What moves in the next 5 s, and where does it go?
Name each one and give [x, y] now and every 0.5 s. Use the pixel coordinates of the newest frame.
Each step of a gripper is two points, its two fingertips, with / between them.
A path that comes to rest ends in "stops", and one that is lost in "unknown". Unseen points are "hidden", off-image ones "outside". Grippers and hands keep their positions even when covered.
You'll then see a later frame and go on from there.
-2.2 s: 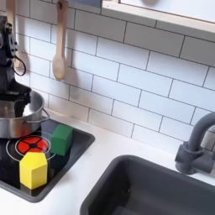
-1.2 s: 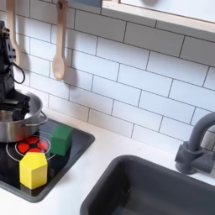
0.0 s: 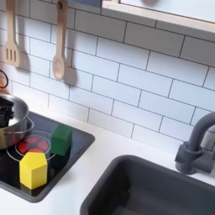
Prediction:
steel pot: [8, 122] [6, 124] stops
gripper: outside/[1, 130] outside outside outside outside outside/[4, 114] outside/[1, 104] outside/[1, 102] outside outside/[6, 126] outside/[18, 138]

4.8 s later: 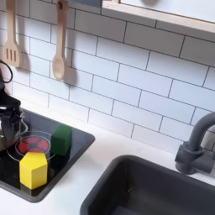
yellow pentagonal block: [33, 170] [33, 170] [33, 170] [33, 170] [33, 170] [33, 170] [33, 170] [32, 170] [32, 168] [30, 158] [27, 143]
gripper: outside/[12, 132] outside/[26, 147] [13, 150]/[43, 156] [24, 153]/[54, 161] [25, 152]/[54, 159] [24, 152]/[53, 160] [22, 160]/[51, 168] [22, 163]/[49, 171] [25, 162]/[46, 169] [20, 151]/[41, 156] [17, 133]/[39, 137]

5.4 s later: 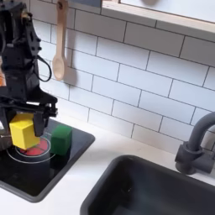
yellow pentagonal block: [25, 131] [20, 121] [16, 113] [12, 108] [8, 104] [4, 103] [1, 114] [0, 118] hidden hidden hidden
gripper: [17, 124]/[39, 127] [12, 114]/[34, 116] [9, 106]/[30, 108] [7, 101]/[28, 103] [1, 97]/[22, 99] outside/[17, 95] outside/[7, 108] outside/[4, 116] outside/[1, 120] outside outside/[5, 126]

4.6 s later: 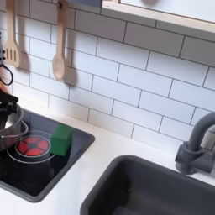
yellow pentagonal block: hidden hidden [0, 127] [0, 126] [1, 122] [2, 115] [3, 111] [4, 103] [4, 102] [4, 111] [5, 125]
gripper: outside/[0, 123] outside/[6, 128] outside/[7, 128] outside/[5, 128] outside/[8, 121] outside/[10, 112] outside/[14, 107] outside/[15, 102] outside/[16, 99] outside/[15, 107] outside/[21, 119]

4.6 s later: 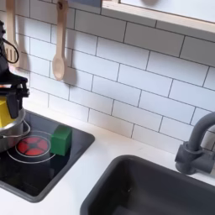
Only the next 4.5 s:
yellow pentagonal block: [3, 113] [5, 128] [7, 144] [12, 160] [20, 168] [25, 172] [26, 173] stops
gripper: outside/[15, 110] outside/[22, 121] [2, 140]/[25, 144] [6, 155]/[28, 160] [14, 166]/[36, 171] [20, 167]/[41, 173] [17, 170]/[43, 177] [19, 166]/[48, 174] stops

